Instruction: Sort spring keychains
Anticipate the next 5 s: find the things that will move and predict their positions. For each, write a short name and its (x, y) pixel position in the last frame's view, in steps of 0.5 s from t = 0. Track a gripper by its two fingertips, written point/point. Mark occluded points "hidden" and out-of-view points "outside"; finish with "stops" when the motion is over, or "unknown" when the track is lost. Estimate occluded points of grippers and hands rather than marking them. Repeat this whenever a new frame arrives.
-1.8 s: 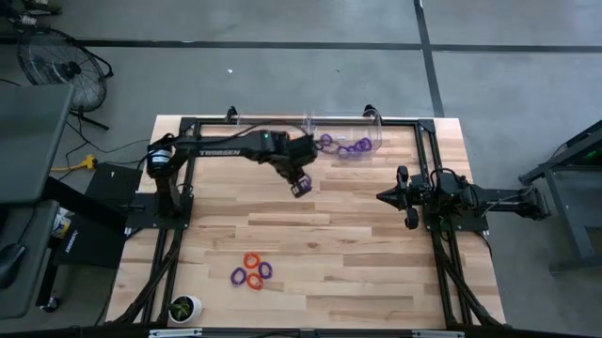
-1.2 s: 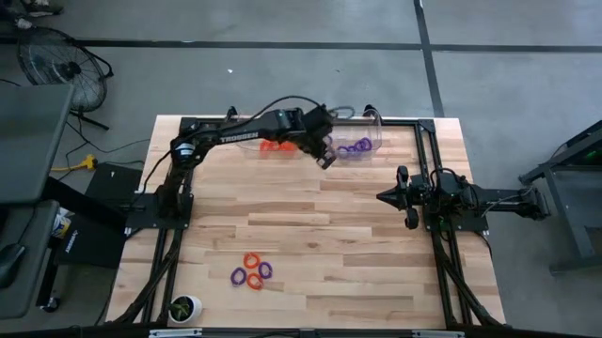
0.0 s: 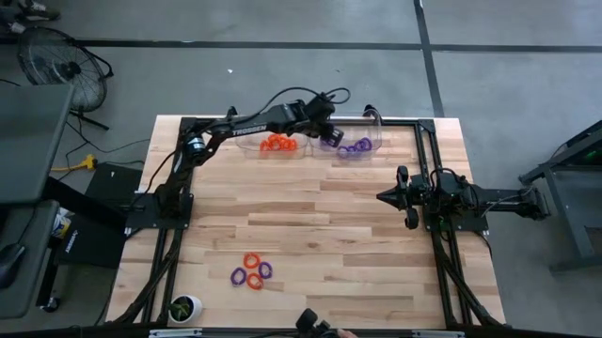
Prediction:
robot's left gripper: (328, 128)/(333, 131) (329, 129)/(336, 135) (316, 147)/(317, 147) (306, 171)/(307, 172) (287, 189)/(287, 189) (252, 221)/(252, 221) (239, 243)/(239, 243) (242, 259)/(242, 261) (252, 246)/(249, 256) (259, 250)/(253, 261) (261, 250)/(255, 261)

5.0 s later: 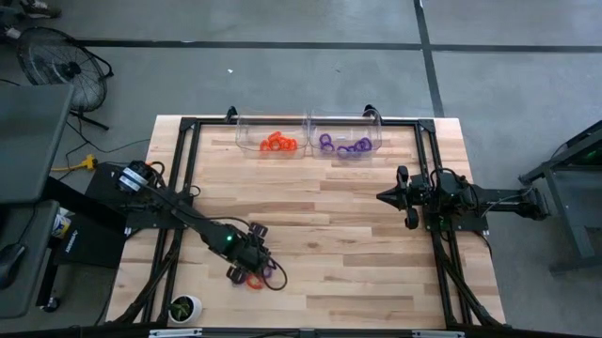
orange spring keychain: hidden hidden (252, 262) (247, 258) (251, 235) (261, 193) (270, 144) (272, 134) (274, 131) stops
robot's left gripper: (261, 250)/(255, 261) (259, 254)/(255, 262) (257, 259)/(256, 260) (251, 256)/(251, 256) (256, 232)/(256, 233) (270, 183)/(270, 183) (271, 137)/(271, 137) (262, 125)/(262, 125) (265, 130)/(269, 131) (270, 133)/(277, 136) (273, 148)/(275, 149)

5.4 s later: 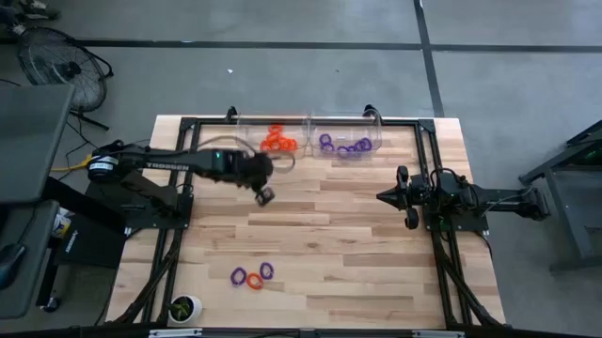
purple spring keychain: (239, 276) (239, 276) hidden hidden hidden hidden hidden hidden hidden (299, 196) (316, 165)
robot's left gripper: (267, 179)/(267, 179) (251, 222)/(251, 222) (235, 245)/(235, 245) (234, 266)/(234, 267) (231, 266)/(236, 276) (233, 268)/(236, 274) (234, 271)/(234, 271) (238, 257)/(238, 257) (266, 235)/(266, 235) (296, 190)/(296, 190) (321, 152)/(321, 152)

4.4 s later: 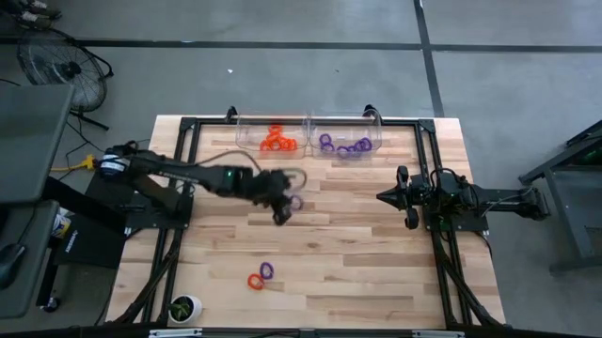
purple spring keychain: (295, 203) (313, 171) (330, 140) hidden hidden (325, 145) stops
robot's left gripper: (291, 201)/(291, 201) (316, 158)/(316, 158) (329, 133)/(329, 133) (327, 132)/(330, 134) (328, 133)/(334, 139) (322, 153)/(322, 153) (306, 180)/(306, 180) (277, 209)/(277, 209) (258, 234)/(258, 234) (254, 255)/(254, 255) (258, 262)/(262, 268)

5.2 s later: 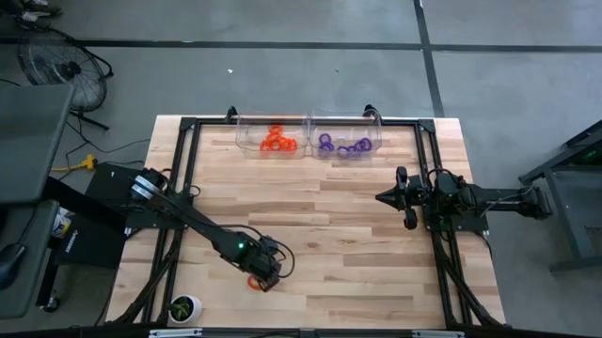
purple spring keychain: hidden hidden hidden hidden hidden (294, 218) hidden (325, 126) (331, 124) (347, 126) (348, 129)
robot's left gripper: (260, 265)/(265, 272) (262, 264)/(267, 271) (262, 266)/(263, 267) (264, 261)/(264, 261) (272, 247)/(272, 247) (293, 213)/(293, 213) (311, 148)/(311, 148) (325, 123)/(325, 123) (331, 120)/(332, 120) (330, 116)/(334, 123) (322, 130)/(322, 131)

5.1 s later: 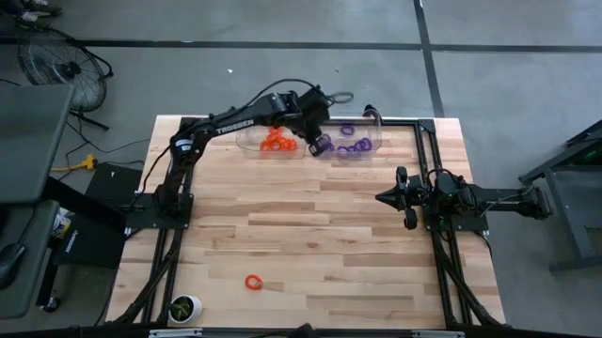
robot's left gripper: (320, 135)/(320, 136) (306, 171)/(306, 171) (292, 216)/(292, 216) (278, 258)/(278, 258) (256, 268)/(256, 268) (247, 273)/(246, 276) (254, 265)/(248, 279) (256, 265)/(250, 279) (258, 267)/(252, 281) (260, 267)/(254, 279) (260, 274)/(259, 276)

